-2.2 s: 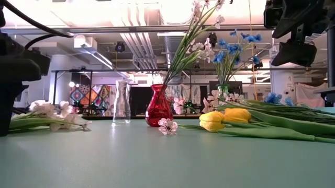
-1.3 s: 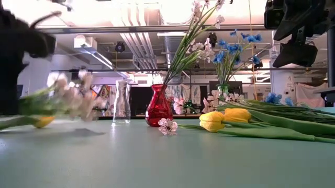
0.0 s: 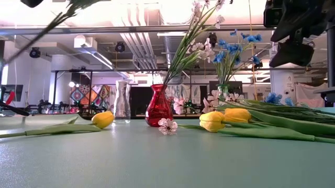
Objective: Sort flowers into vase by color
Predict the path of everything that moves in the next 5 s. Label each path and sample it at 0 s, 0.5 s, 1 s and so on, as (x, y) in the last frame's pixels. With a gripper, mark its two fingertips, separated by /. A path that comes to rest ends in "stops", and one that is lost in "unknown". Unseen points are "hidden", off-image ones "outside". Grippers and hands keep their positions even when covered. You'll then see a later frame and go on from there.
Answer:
white flower bunch: (59, 20) (87, 22) (122, 19) (141, 21) (150, 26) (154, 29) (158, 31) (159, 40) (159, 47) stops
robot's left gripper: (92, 4)/(92, 4) outside outside outside outside (160, 15)/(160, 15) (163, 24)/(163, 24) (162, 27)/(164, 24) (161, 36)/(166, 29) (145, 52)/(150, 45) (107, 61)/(111, 53)
robot's right gripper: (271, 43)/(270, 65) (268, 45)/(267, 65) (268, 45)/(267, 65) (264, 46)/(264, 65) (262, 46)/(263, 64) (262, 46)/(263, 64) (262, 46)/(263, 64) (262, 46)/(263, 64) (262, 46)/(263, 64) (263, 46)/(264, 65) (270, 42)/(272, 65)

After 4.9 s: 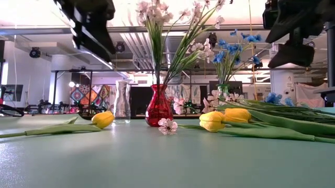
robot's left gripper: (110, 61)/(115, 54) (81, 65)/(83, 53) (63, 82)/(62, 74) (49, 94)/(47, 90) (38, 111)/(29, 113) (39, 106)/(26, 112) (35, 114)/(25, 123) (34, 125)/(27, 137) (29, 131)/(25, 138) (4, 142)/(2, 145) (29, 115)/(24, 121)
robot's right gripper: (267, 44)/(269, 65) (298, 42)/(301, 70) outside outside (334, 74)/outside (315, 74)/(317, 81) (302, 72)/(305, 79) (294, 70)/(298, 77) stops

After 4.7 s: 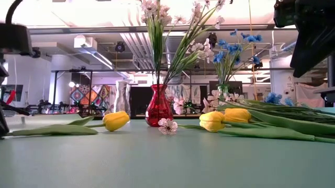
yellow tulip: (72, 126) (72, 126) (75, 126) (80, 100) (74, 43) (14, 8) hidden hidden (115, 19) (128, 27) (134, 34)
robot's left gripper: outside (40, 119)/(37, 125) (51, 136)/(49, 140) (51, 133)/(51, 133) (71, 29)/(71, 29) outside outside outside outside (133, 25)/(133, 25) (136, 32)/(136, 32)
robot's right gripper: (293, 68)/(296, 76) (292, 67)/(295, 76) (292, 66)/(294, 76) (292, 66)/(294, 76) (290, 64)/(292, 74) (278, 56)/(280, 69) (272, 50)/(273, 64) (267, 47)/(269, 62) (263, 43)/(265, 59) (260, 41)/(263, 58) (260, 41)/(263, 58)

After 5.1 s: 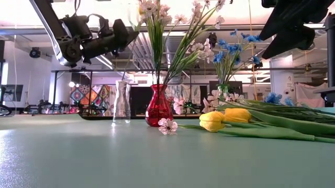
yellow tulip: (135, 36) (135, 36) (135, 36) (135, 36) (133, 58) (132, 72) stops
robot's left gripper: (137, 34)/(137, 34) (137, 35)/(137, 35) (137, 35)/(137, 35) (137, 36)/(138, 35) (137, 36)/(138, 33) (133, 24)/(134, 19) outside outside outside outside (83, 52)/(76, 35)
robot's right gripper: (260, 41)/(263, 58) (260, 41)/(263, 58) (261, 41)/(263, 58) (261, 41)/(263, 58) (261, 41)/(263, 58) (261, 41)/(264, 58) (261, 41)/(264, 58) (261, 42)/(263, 58) (267, 41)/(269, 59) (291, 34)/(292, 65) (317, 68)/(317, 84)

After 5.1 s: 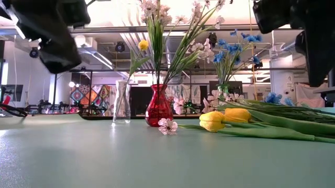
pinkish white flower bunch: (236, 110) (236, 110) (236, 110) (237, 110) (239, 102) (244, 65) (244, 28) (244, 27) (228, 4) hidden hidden
yellow tulip: (282, 122) (282, 122) (282, 122) (282, 122) (282, 119) (282, 76) (288, 28) (289, 36) (284, 21) (271, 43) (233, 37)
yellow tulip: (262, 130) (262, 130) (262, 130) (262, 130) (264, 130) (272, 130) stops
robot's left gripper: (79, 61)/(73, 45) (63, 88)/(59, 76) (73, 91)/(69, 79) (87, 88)/(86, 78) (92, 86)/(92, 76) (98, 78)/(98, 68) (99, 78)/(98, 68) (99, 78)/(98, 68) (99, 77)/(98, 67) (119, 39)/(116, 23) outside
robot's right gripper: (314, 77)/(315, 87) (301, 99)/(302, 101) (283, 102)/(287, 103) (280, 117)/(283, 115) (278, 108)/(278, 108) (278, 63)/(278, 63) (281, 20)/(281, 21) (272, 21)/(272, 21) outside outside outside

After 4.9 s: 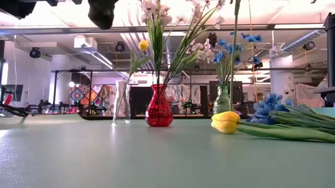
yellow tulip: (234, 37) (225, 37) (225, 38) (230, 44) (231, 48) (241, 51) (271, 89) (285, 116) (285, 120) stops
robot's left gripper: outside outside (227, 6)/outside (238, 7)/(239, 6) (241, 10)/(241, 10) (246, 17)/(248, 15) (247, 20)/(267, 5) outside outside outside outside

